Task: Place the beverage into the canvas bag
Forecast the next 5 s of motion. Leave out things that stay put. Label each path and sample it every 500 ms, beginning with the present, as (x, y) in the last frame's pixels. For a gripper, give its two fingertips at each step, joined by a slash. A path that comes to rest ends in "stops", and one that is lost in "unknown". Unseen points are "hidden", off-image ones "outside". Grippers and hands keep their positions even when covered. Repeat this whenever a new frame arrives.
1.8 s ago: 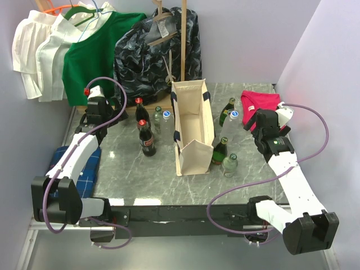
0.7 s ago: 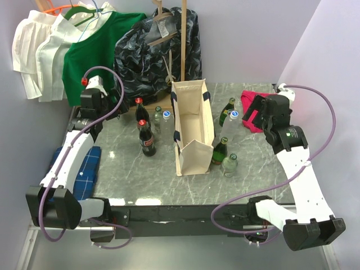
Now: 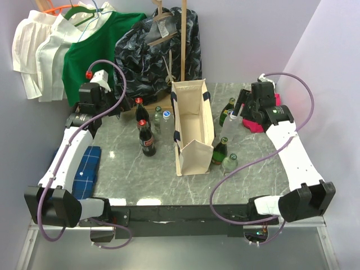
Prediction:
robot's left gripper: (117, 106)/(134, 102) (120, 104)/(138, 101) (121, 100)/(139, 98) (126, 96)/(145, 95) (133, 99)/(151, 99) (139, 100)/(157, 101) (152, 105)/(170, 107) (160, 108)/(176, 110) (174, 108)/(180, 109) (175, 111)/(175, 111) (174, 111)/(174, 111)
robot's right gripper: (235, 112)/(252, 117) (232, 114)/(246, 118) (229, 114)/(240, 117) (230, 115)/(237, 117) (231, 117)/(236, 118) (230, 117)/(237, 118) stops

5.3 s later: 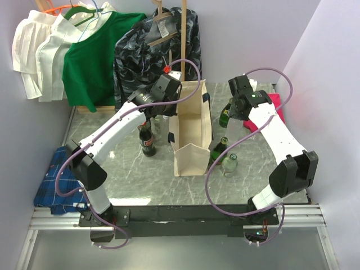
clear water bottle with blue cap: (235, 125) (234, 119) (234, 108) (234, 97) (229, 92) (223, 86) (210, 90) (207, 94) (206, 97) (204, 101) (202, 104)
robot's right gripper: (234, 117)/(241, 118) (235, 108)/(242, 110) (238, 95)/(245, 97) (241, 85)/(249, 87) (240, 77)/(248, 79) (235, 67)/(243, 69) (213, 73)/(220, 74) (213, 75)/(220, 76) (208, 79)/(215, 80) (206, 83)/(214, 83) (200, 88)/(207, 88)

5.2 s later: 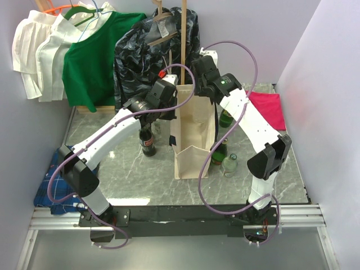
clear water bottle with blue cap: (201, 105) (199, 111) (197, 115) stops
robot's right gripper: (199, 90)/(207, 89) (197, 95)/(204, 95) (195, 100)/(201, 100) (197, 100)/(203, 100) (197, 99)/(203, 100) (198, 100)/(205, 101) (197, 102)/(203, 102) (197, 102)/(204, 103) (197, 102)/(208, 103) (195, 98)/(207, 99) (194, 98)/(206, 99)

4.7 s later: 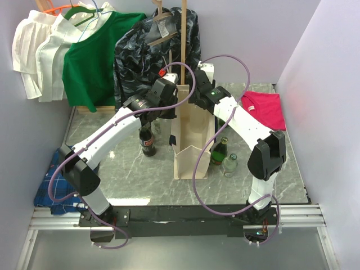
robot's left gripper: (172, 113)/(174, 113) (170, 112)/(175, 113) (164, 107)/(174, 108) (145, 104)/(165, 104) (150, 104)/(169, 104) (153, 108)/(171, 109) (158, 112)/(171, 112) (161, 115)/(173, 116) (162, 116)/(171, 116) (163, 115)/(168, 115) (162, 115)/(168, 116)
robot's right gripper: (195, 98)/(206, 99) (194, 97)/(206, 97) (198, 91)/(211, 92) (202, 95)/(219, 97) (202, 99)/(222, 101) (203, 108)/(220, 110) (206, 114)/(221, 116) (206, 116)/(221, 118) stops

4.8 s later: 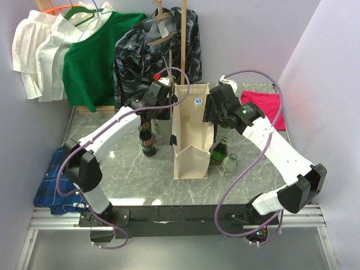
clear water bottle with blue cap: (166, 130) (163, 130) (163, 125) (161, 121) (158, 115) (158, 106) (159, 99) (163, 94) (168, 91) (173, 89) (181, 92)
robot's left gripper: (162, 115)/(168, 115) (160, 116)/(166, 117) (160, 111)/(166, 111) (158, 106)/(163, 107) (154, 99)/(160, 99) (153, 90)/(159, 90) (153, 84)/(160, 85) (154, 75)/(161, 76) (158, 69)/(164, 70) (165, 67)/(171, 69) (177, 71)/(183, 73)
robot's right gripper: (206, 117)/(220, 119) (205, 117)/(220, 119) (210, 120)/(215, 121) (215, 122)/(215, 122) stops

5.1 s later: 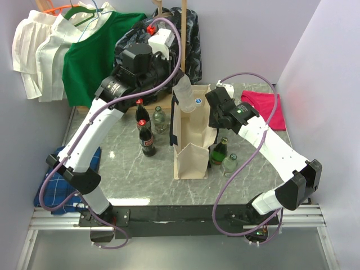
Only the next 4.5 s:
clear water bottle with blue cap: (183, 93) (185, 101) (182, 100) (182, 103) (182, 105) (182, 109) (182, 112) (183, 115) stops
robot's left gripper: (178, 71)/(184, 73) (180, 79)/(186, 80) (178, 80)/(184, 81) (179, 84)/(185, 86) (180, 88)/(186, 89) (181, 92)/(187, 93) (182, 96)/(187, 97) (183, 101)/(188, 102) stops

